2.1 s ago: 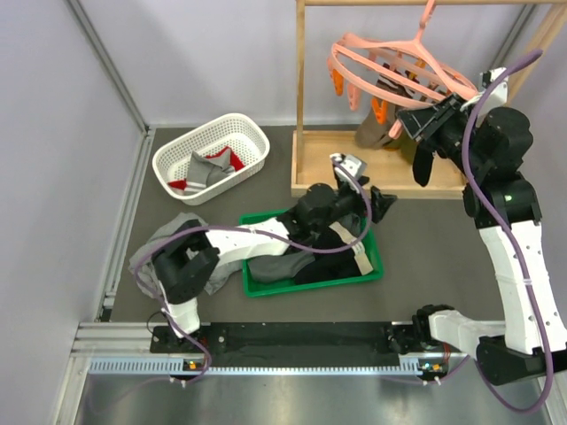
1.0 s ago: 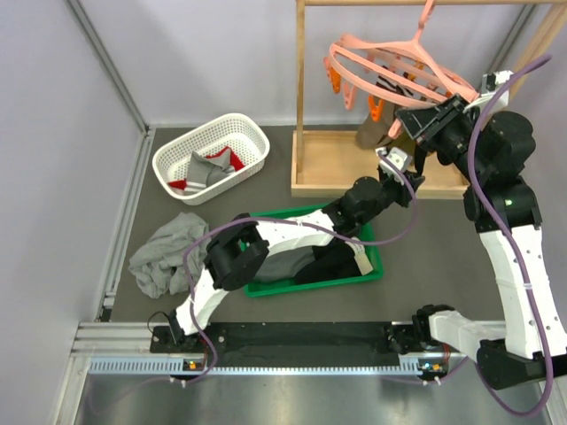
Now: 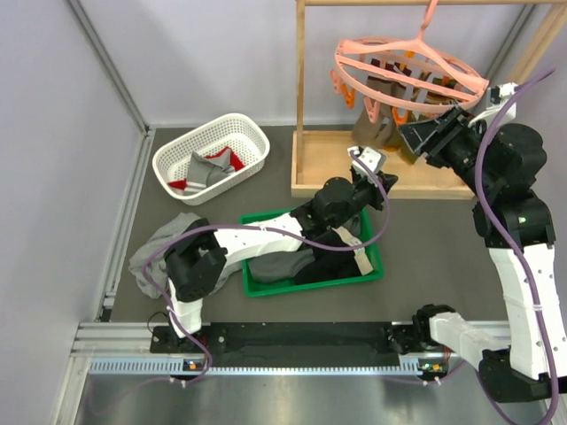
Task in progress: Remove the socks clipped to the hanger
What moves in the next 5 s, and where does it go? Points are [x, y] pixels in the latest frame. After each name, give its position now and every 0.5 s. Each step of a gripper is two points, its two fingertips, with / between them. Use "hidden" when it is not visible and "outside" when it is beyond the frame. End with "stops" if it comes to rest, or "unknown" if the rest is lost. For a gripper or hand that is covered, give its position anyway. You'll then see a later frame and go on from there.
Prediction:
black sock with white stripes: [440, 142] [449, 146] [451, 145] [448, 146] [440, 150] [444, 149] [434, 149] [425, 148] [423, 147] [421, 150] [413, 157]
black sock with white stripes: hidden [453, 110] [455, 110] [453, 111] [451, 111] [451, 111] [452, 115] [453, 120] [452, 120] [453, 120] [451, 124]
robot's left gripper: [396, 177]/[396, 177] [376, 176]/[393, 187] [346, 175]/[375, 194] [336, 176]/[365, 196] [337, 176]/[365, 196] [339, 178]/[367, 198] [347, 173]/[376, 193] [381, 160]/[408, 183] [398, 170]/[406, 176] [396, 180]/[396, 180] [395, 185]/[395, 185]
robot's right gripper: [402, 126]/[414, 131] [424, 141]/[447, 146] [464, 147]/[489, 157] [442, 154]/[465, 156] [442, 150]/[466, 149] [443, 146]/[444, 146] [420, 142]/[420, 142] [417, 143]/[417, 143] [412, 146]/[412, 146] [422, 138]/[436, 144] [439, 123]/[458, 131]

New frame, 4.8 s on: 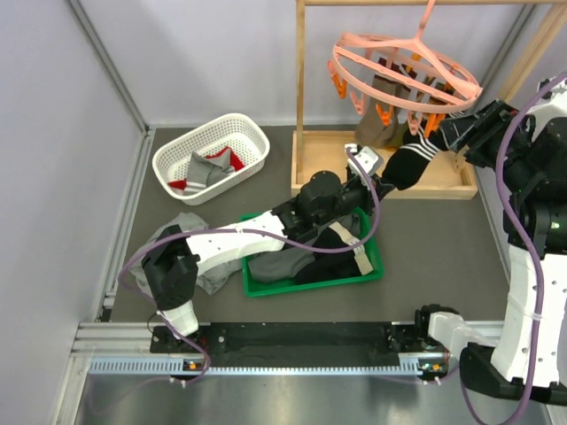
black sock with white stripes: [414, 157] [413, 157] [412, 158] [380, 181] [305, 162] [232, 158] [214, 163] [213, 164] [213, 164] hidden hidden
black sock with white stripes: [452, 124] [450, 125] [447, 127] [447, 133] [445, 133] [445, 133] [445, 136] [443, 136] [454, 126] [455, 117] [451, 112]
robot's left gripper: [394, 184]/[394, 184] [395, 187]/[395, 187] [395, 186]/[395, 186] [392, 187]/[392, 187] [340, 164]/[340, 164] [235, 141]/[235, 141] [214, 155]/[238, 146] [209, 154]/[234, 144] [216, 166]/[241, 156] [219, 156]/[246, 147] [234, 167]/[262, 164]
robot's right gripper: [442, 121]/[461, 130] [426, 124]/[444, 129] [427, 115]/[439, 118] [429, 116]/[431, 116] [427, 118]/[428, 119] [423, 119]/[424, 119] [419, 118]/[420, 119] [412, 116]/[418, 120] [403, 146]/[420, 147] [427, 157]/[451, 160] [447, 144]/[469, 145]

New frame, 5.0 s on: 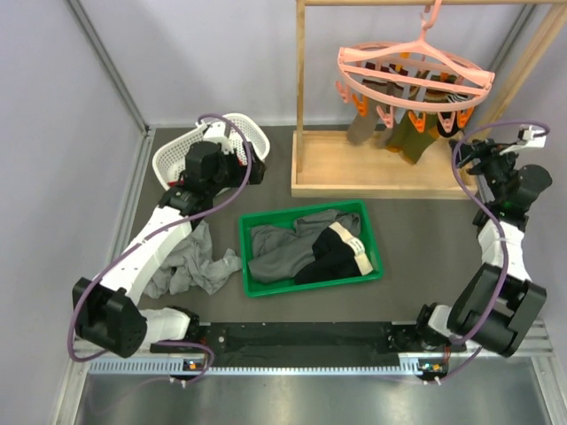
pink round clip hanger: [415, 73] [414, 73] [411, 72] [407, 70] [403, 69] [396, 67] stops
black sock with white stripes: [450, 112] [448, 113] [450, 117] [447, 124] [428, 132] [397, 151] [378, 163] [371, 166] [370, 163] stops
olive and orange striped sock: [423, 122] [423, 122] [423, 123] [423, 125] [423, 127] [429, 134] [431, 142] [425, 147] [421, 152] [418, 156] [415, 157]
olive and orange striped sock: [405, 112] [404, 112] [404, 113] [405, 115] [408, 119] [420, 128] [431, 137] [434, 141] [433, 145] [430, 150] [427, 152]
taupe brown sock: [366, 106] [366, 106] [367, 105] [370, 105] [377, 110] [391, 121] hidden hidden hidden hidden hidden
taupe brown sock: [390, 109] [389, 109] [389, 109] [390, 109] [392, 113] [404, 123] hidden hidden hidden hidden hidden
robot's left gripper: [236, 168]/[264, 166] [235, 170]/[264, 168] [235, 169]/[264, 168] [234, 169]/[263, 167] [234, 169]/[262, 168] [244, 165]/[272, 167] [300, 171]/[322, 184] [338, 166]/[358, 182] [362, 171]/[362, 171] stops
robot's right gripper: [453, 140]/[473, 141] [456, 128]/[471, 125] [459, 115]/[477, 111] [445, 117]/[448, 116] [434, 123]/[434, 123] [397, 139]/[397, 139] [375, 153]/[375, 153] [370, 154]/[370, 154] [367, 158]/[371, 157] [390, 143]/[406, 148] [390, 130]/[408, 137]

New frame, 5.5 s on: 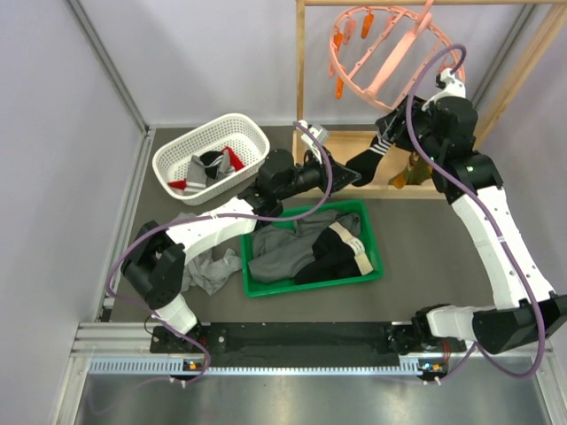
black sock with white stripes: [369, 161] [368, 161] [331, 172] [239, 151] [218, 151] stops
olive and orange striped sock: [411, 158] [410, 158] [408, 159] [406, 160] [405, 160] [402, 161] [400, 161] [400, 161] [396, 164] [381, 174] [383, 173]
olive and orange striped sock: [424, 155] [422, 155] [419, 156] [418, 156] [417, 156] [414, 157] [413, 157] [413, 157] [414, 157] [416, 157] [421, 156]
robot's left gripper: [360, 175]/[360, 175] [359, 176]/[359, 176] [341, 172]/[341, 172] [229, 130]/[229, 130] [209, 158]/[232, 146] [261, 144]/[286, 144] [335, 167]/[357, 178] [373, 172]/[394, 184] [390, 169]/[390, 169] [383, 171]/[383, 171] [383, 180]/[383, 180]
robot's right gripper: [378, 122]/[394, 127] [385, 119]/[391, 121] [387, 119]/[389, 119] [384, 120]/[386, 121] [379, 120]/[381, 121] [373, 118]/[375, 118] [369, 116]/[371, 117] [368, 116]/[369, 117] [365, 117]/[371, 121] [382, 119]/[401, 129] [412, 127]/[434, 134]

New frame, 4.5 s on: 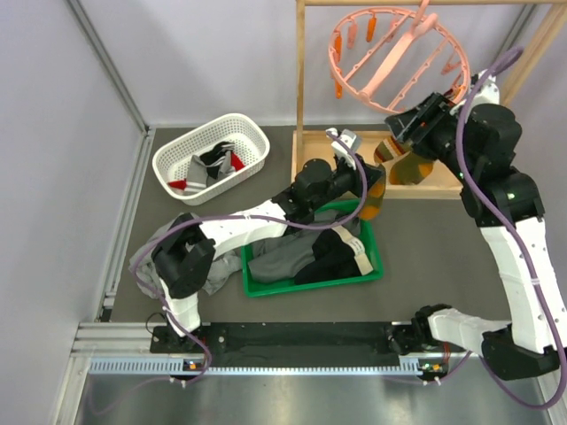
olive and orange striped sock: [380, 175] [384, 173] [382, 177] [380, 179] [379, 180] [370, 182] [320, 176] [206, 140] [206, 158] [206, 165] [206, 165]
olive and orange striped sock: [416, 157] [422, 156] [418, 157] [415, 157] [415, 157] [414, 157] [410, 157] [404, 158] [401, 158] [399, 158] [392, 159]
taupe brown sock: hidden hidden hidden hidden hidden hidden hidden [427, 155] [424, 156] [420, 156] [412, 157]
robot's left gripper: [384, 171]/[384, 171] [383, 180]/[383, 180] [383, 179]/[383, 179] [382, 182]/[382, 182] [382, 184]/[382, 184] [378, 187]/[378, 187] [304, 138]/[304, 138] [208, 125]/[208, 125] [204, 162]/[224, 153] [238, 130]/[264, 129] [332, 166]/[357, 179]
robot's right gripper: [389, 119]/[408, 129] [411, 129]/[433, 136] [398, 126]/[414, 130] [399, 125]/[417, 129] [398, 123]/[410, 125] [407, 122]/[409, 122] [397, 122]/[398, 123] [390, 123]/[391, 123] [385, 121]/[387, 122] [379, 119]/[380, 120] [373, 114]/[374, 115]

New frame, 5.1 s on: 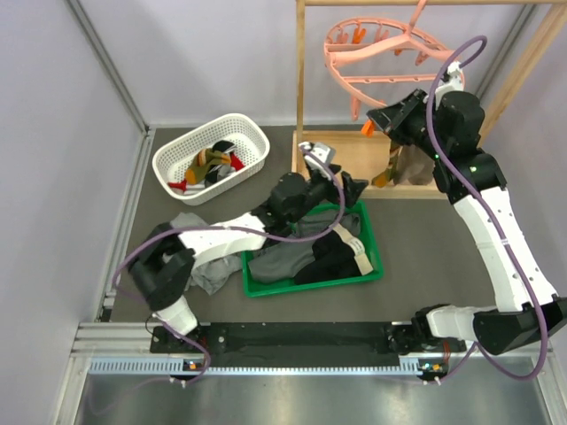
olive and orange striped sock: [391, 159] [392, 161] [386, 166] [380, 165] [379, 168] [379, 173] [379, 174] [379, 174] [369, 183] [309, 176] [234, 150]
robot's left gripper: [341, 167]/[366, 181] [373, 166]/[399, 179] [382, 175]/[382, 175] [371, 170]/[371, 170] [373, 185]/[373, 185] [376, 189]/[376, 189] [377, 189]/[377, 189] [378, 188]/[378, 188] [374, 187]/[374, 187] [323, 161]/[323, 161] [212, 130]/[212, 130]
robot's right gripper: [373, 114]/[374, 114] [371, 115]/[372, 115] [372, 115]/[382, 121] [404, 117]/[425, 126] [406, 122]/[427, 129] [393, 123]/[414, 127] [392, 120]/[411, 122] [393, 119]/[410, 121] [400, 120]/[401, 120] stops

